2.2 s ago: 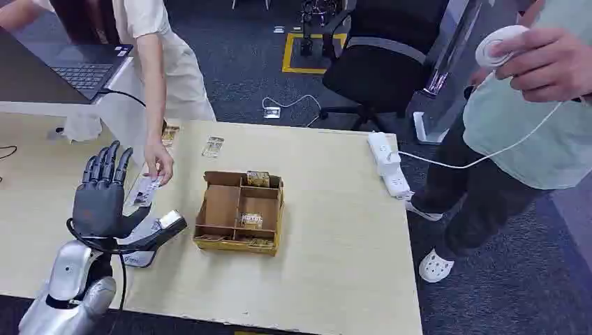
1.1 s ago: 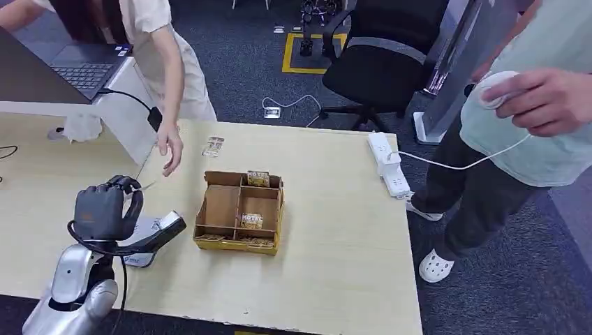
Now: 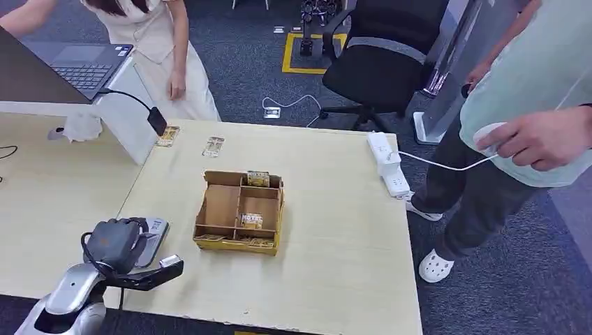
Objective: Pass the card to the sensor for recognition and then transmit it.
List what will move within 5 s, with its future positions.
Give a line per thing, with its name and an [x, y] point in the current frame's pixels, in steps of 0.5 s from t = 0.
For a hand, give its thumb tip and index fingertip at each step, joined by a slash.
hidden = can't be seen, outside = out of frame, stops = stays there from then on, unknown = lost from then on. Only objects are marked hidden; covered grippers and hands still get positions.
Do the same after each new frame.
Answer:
white ID card: [142, 237] [142, 242] [145, 248] [151, 197] [155, 161] [155, 148] [155, 134] [142, 108] [130, 82] [117, 56] [117, 56]
white round wired device: [496, 138] [499, 147] [522, 25] hidden hidden hidden hidden hidden hidden [548, 17] [515, 54]
robot hand: [142, 235]/[142, 225] [144, 245]/[147, 234] [147, 251]/[151, 241] [150, 200]/[150, 190] [152, 164]/[149, 154] [152, 152]/[150, 142] [153, 140]/[151, 130] [175, 183]/[184, 159] [198, 226]/[217, 188] [221, 269]/[250, 217] [226, 251]/[249, 200]
human hand (woman in white) on the left: [172, 95]/[173, 101] [173, 96]/[174, 102] [174, 88]/[178, 91] [165, 91]/[181, 106] [161, 98]/[180, 118] [164, 113]/[172, 127] [166, 128]/[164, 136] [168, 113]/[167, 119] [169, 97]/[171, 103] [170, 82]/[174, 86] [175, 95]/[178, 99]
human hand (man's, with wristwatch) on the right: [492, 135]/[477, 145] [494, 144]/[478, 156] [522, 20]/[507, 27] [521, 9]/[509, 13] [514, 3]/[504, 5] [498, 5]/[488, 5] [483, 7]/[472, 6] [503, 10]/[491, 8] [523, 12]/[511, 10] [543, 15]/[530, 13] [512, 51]/[496, 57]

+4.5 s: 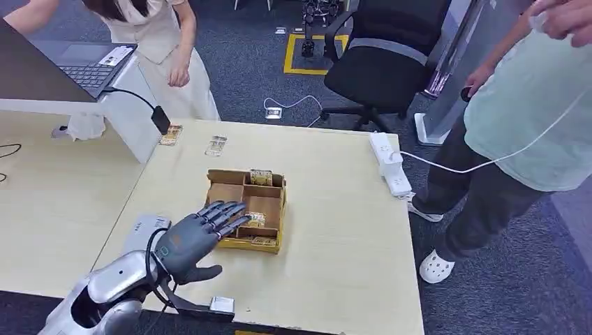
yellow hotel card: [214, 238] hidden hidden [214, 238] [214, 238] [214, 238] [212, 239] [208, 241] [215, 219] [192, 161] [177, 131]
white round wired device: [548, 17] [515, 54] [496, 82] [487, 105] [486, 109] [487, 109] [487, 109] hidden hidden hidden hidden
robot hand: [221, 269]/[250, 217] [226, 251]/[249, 200] [222, 248]/[241, 195] [212, 255]/[228, 200] [205, 260]/[220, 205] [204, 255]/[214, 217] [205, 245]/[208, 231] [204, 245]/[208, 233] [204, 224]/[207, 213] [181, 165]/[180, 153] [166, 135]/[165, 123]
human hand (woman in white) on the left: [170, 82]/[174, 86] [175, 95]/[178, 99] [177, 100]/[179, 105] [177, 100]/[179, 105] [176, 99]/[179, 104] [176, 99]/[179, 104] [176, 100]/[179, 105] [177, 100]/[179, 105] [176, 99]/[179, 104] [174, 75]/[185, 95] [175, 84]/[182, 105]
human hand (man's, with wristwatch) on the right: [543, 15]/[530, 13] [512, 51]/[496, 57] [494, 78]/[478, 89] [485, 100]/[469, 113] [484, 105]/[470, 118] [485, 105]/[471, 118] [502, 76]/[489, 87] [546, 2]/[537, 7] outside outside outside

